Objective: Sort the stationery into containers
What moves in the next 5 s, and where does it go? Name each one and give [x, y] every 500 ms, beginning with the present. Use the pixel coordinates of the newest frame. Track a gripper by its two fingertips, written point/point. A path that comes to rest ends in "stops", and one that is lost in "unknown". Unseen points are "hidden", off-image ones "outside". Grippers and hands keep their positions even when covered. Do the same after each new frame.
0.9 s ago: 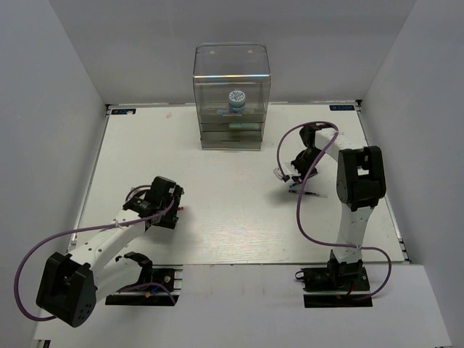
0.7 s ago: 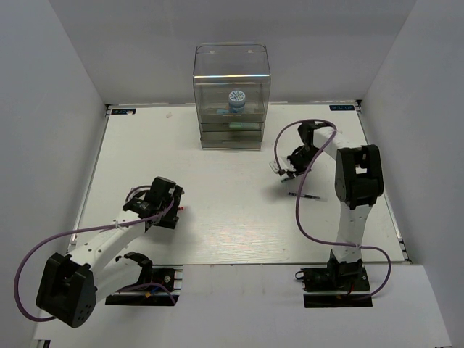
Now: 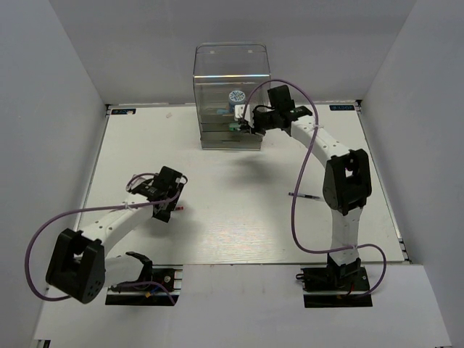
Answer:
green pen: [246, 129] [238, 130] [234, 138] stops
red pen: [167, 208] [167, 208] [168, 207] [170, 203] [182, 189] [208, 150] [223, 139] [228, 133] [232, 137] stops
robot's left gripper: [168, 212]/[177, 191] [165, 216]/[177, 196] [166, 217]/[175, 203] [173, 205]/[173, 204] [185, 190]/[185, 189] [220, 148]/[221, 147] [229, 144]/[229, 143] [232, 132]/[232, 131] [234, 139]/[234, 127] [232, 145]/[236, 133] [213, 169]/[225, 160]
robot's right gripper: [240, 131]/[240, 129] [231, 131]/[231, 130] [235, 149]/[239, 128] [254, 165]/[259, 149] [264, 173]/[272, 153] [277, 167]/[279, 162] [280, 167]/[283, 163] [282, 171]/[285, 166] [281, 180]/[288, 166] [290, 189]/[296, 176] [300, 201]/[303, 189]

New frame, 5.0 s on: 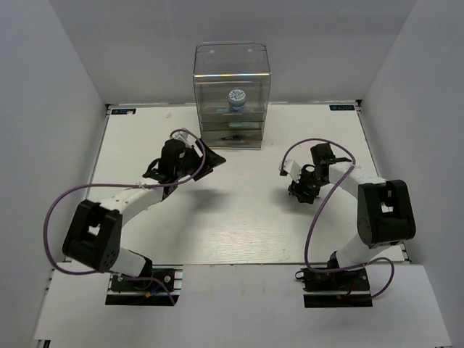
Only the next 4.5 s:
purple pen: [307, 196] [294, 178] [258, 144] [234, 134] [231, 137] [231, 137] [231, 137] hidden hidden [231, 129]
robot's left gripper: [213, 169]/[225, 160] [201, 179]/[214, 171] [197, 182]/[210, 174] [192, 185]/[206, 177] [192, 186]/[206, 177] [192, 187]/[206, 178] [192, 188]/[206, 178] [192, 189]/[206, 179] [192, 189]/[206, 180] [191, 183]/[206, 174]
robot's right gripper: [300, 201]/[303, 189] [298, 188]/[298, 188] [249, 139]/[249, 139] [224, 129]/[224, 129] [227, 138]/[227, 128] [226, 138]/[226, 138] [232, 150]/[232, 150] [234, 140]/[234, 140] [234, 143]/[234, 143] [242, 161]/[247, 140]

